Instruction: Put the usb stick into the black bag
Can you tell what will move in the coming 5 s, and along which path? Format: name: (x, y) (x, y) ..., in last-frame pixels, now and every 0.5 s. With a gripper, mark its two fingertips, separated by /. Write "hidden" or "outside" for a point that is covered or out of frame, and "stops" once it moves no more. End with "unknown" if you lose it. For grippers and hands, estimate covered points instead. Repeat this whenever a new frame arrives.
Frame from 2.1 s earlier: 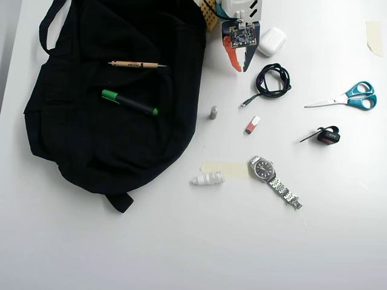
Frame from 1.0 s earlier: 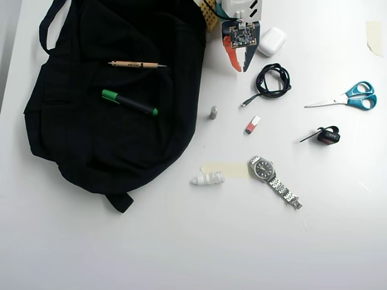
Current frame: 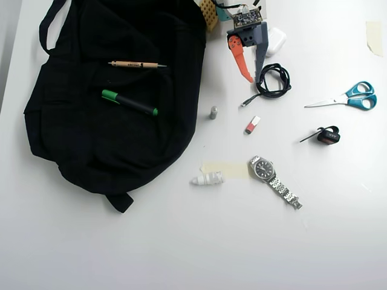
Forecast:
orange and grey gripper: (252, 82)/(257, 82) (250, 74)/(255, 74) (252, 86)/(257, 88) (252, 101)/(259, 104) (247, 110)/(257, 114) (246, 106)/(261, 114) (238, 106)/(261, 115) (237, 108)/(260, 118) (232, 111)/(254, 123) (230, 111)/(252, 124) (232, 114)/(253, 126)

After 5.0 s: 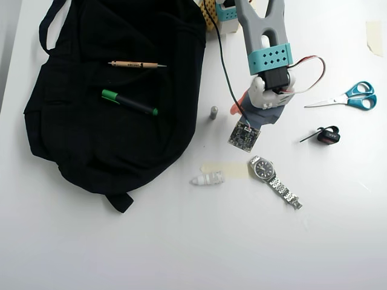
orange and grey gripper: (232, 114)/(253, 126) (233, 114)/(255, 125) (235, 115)/(257, 126) (237, 118)/(257, 126) (241, 121)/(257, 127) (247, 123)/(257, 127) (249, 124)/(257, 127) (249, 123)/(257, 126) (250, 122)/(257, 125) (251, 114)/(258, 117) (234, 98)/(241, 102)

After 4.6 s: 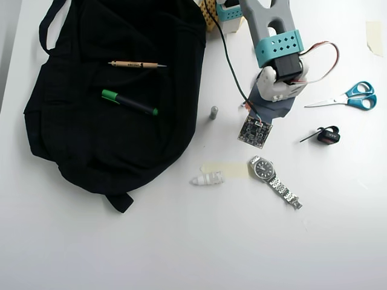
red and silver usb stick: hidden hidden hidden (188, 66) (151, 62) (129, 60) stops
coiled black cable: (271, 82) (271, 82) (271, 82) (271, 82) (271, 82) (271, 82) (271, 82) (271, 82) (271, 80) (270, 75) (269, 71)
orange and grey gripper: (251, 112)/(258, 115) (230, 94)/(237, 99) (209, 77)/(216, 82) (185, 59)/(192, 65) (149, 40)/(156, 50) (191, 46)/(198, 53) (282, 78)/(288, 78) (272, 94)/(277, 93) (267, 99)/(271, 98) (265, 96)/(269, 96) (263, 93)/(267, 93)

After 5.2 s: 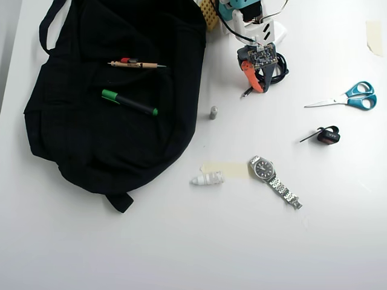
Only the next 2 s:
orange and grey gripper: (262, 92)/(266, 92) (273, 88)/(278, 87) (270, 81)/(275, 80) (246, 77)/(250, 77) (232, 74)/(237, 74)

